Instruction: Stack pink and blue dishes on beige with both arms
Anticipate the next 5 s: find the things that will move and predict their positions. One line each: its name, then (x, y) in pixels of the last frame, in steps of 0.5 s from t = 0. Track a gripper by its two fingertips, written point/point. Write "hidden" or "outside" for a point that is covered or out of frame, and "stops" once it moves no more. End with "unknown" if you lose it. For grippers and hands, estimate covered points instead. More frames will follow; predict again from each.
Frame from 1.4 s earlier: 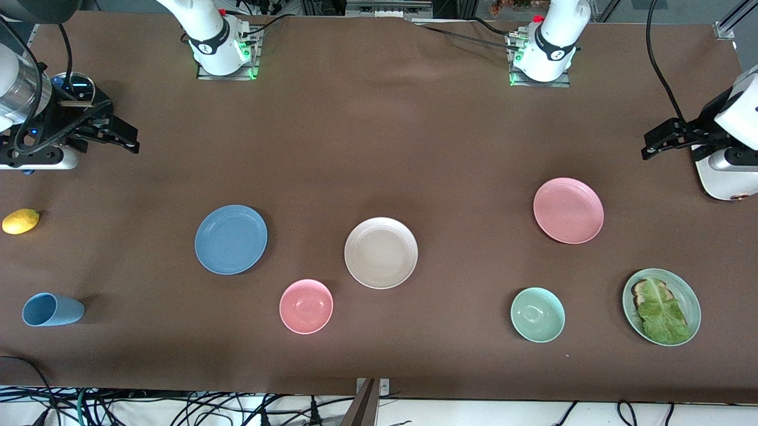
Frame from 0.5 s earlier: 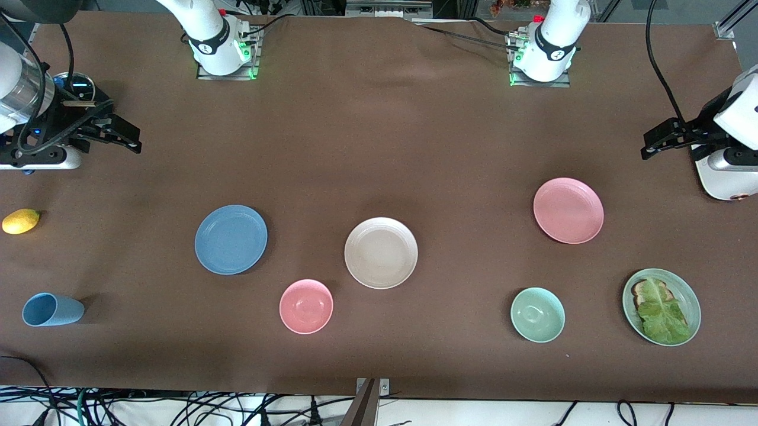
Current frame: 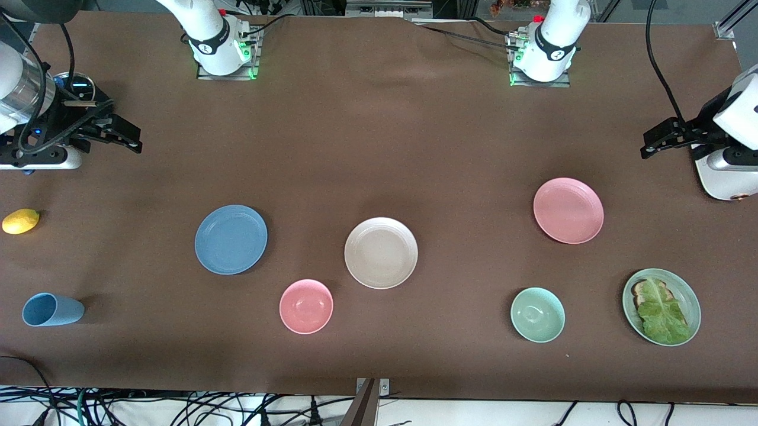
robot's left gripper: (644, 154)/(691, 155) (642, 151)/(689, 152) (643, 152)/(690, 154) (644, 155)/(692, 156) (647, 156)/(695, 157) (632, 167)/(677, 168) (621, 182)/(662, 182) (624, 206)/(660, 203) (613, 210)/(647, 210) (597, 209)/(629, 210) (584, 209)/(613, 209)
robot's right gripper: (91, 149)/(137, 149) (91, 149)/(138, 149) (90, 149)/(137, 149) (90, 149)/(137, 149) (90, 149)/(137, 149) (89, 149)/(136, 149) (91, 150)/(137, 150) (91, 150)/(138, 150) (88, 153)/(135, 149) (101, 165)/(146, 160) (123, 184)/(164, 180)

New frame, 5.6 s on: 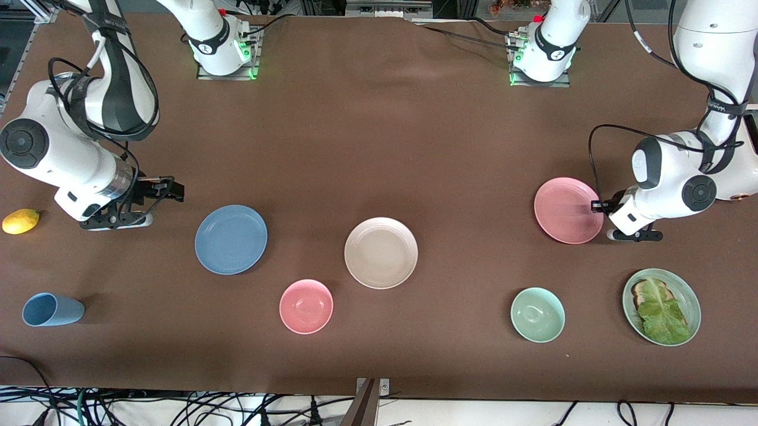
pink plate: (568, 211) (565, 212) (562, 216) (507, 225) (451, 234) (406, 241) (393, 245) (384, 250) stops
blue plate: (231, 239) (231, 239) (231, 239) (231, 239) (231, 239) (232, 238) (234, 234) (233, 235) (263, 237) (317, 235) (359, 238)
robot's left gripper: (595, 210)/(601, 210) (597, 212)/(599, 212) (597, 213)/(599, 213) (555, 217)/(557, 216) (474, 216)/(476, 215) (429, 229)/(430, 228) (412, 228)/(414, 227) (413, 233)/(428, 228) (438, 237)/(468, 225) (497, 235)/(529, 226) (560, 227)/(594, 221)
robot's right gripper: (143, 201)/(180, 198) (164, 216)/(197, 213) (175, 229)/(205, 226) (182, 234)/(209, 232) (188, 237)/(204, 236) (195, 237)/(202, 236) (198, 236)/(201, 236) (196, 239)/(197, 239) (196, 240)/(198, 240) (273, 228)/(274, 229) (331, 225)/(332, 225)

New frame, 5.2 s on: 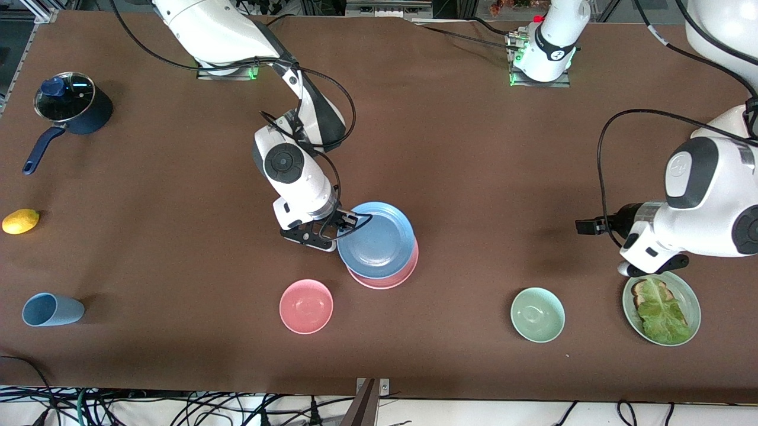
robot's left gripper: (578, 224)/(614, 217) (628, 204)/(667, 202) (630, 171)/(674, 170) (610, 143)/(656, 146) (634, 143)/(681, 145) (636, 149)/(685, 150) (643, 158)/(691, 158) (638, 158)/(686, 159) stops
robot's right gripper: (339, 228)/(341, 228) (348, 230)/(349, 231) (348, 232)/(349, 232) (348, 233)/(352, 234) (347, 237)/(352, 238) (339, 238)/(359, 242) (309, 237)/(341, 243) (235, 223)/(271, 230) (113, 180)/(156, 178) (75, 165)/(122, 163) (75, 165)/(122, 163)

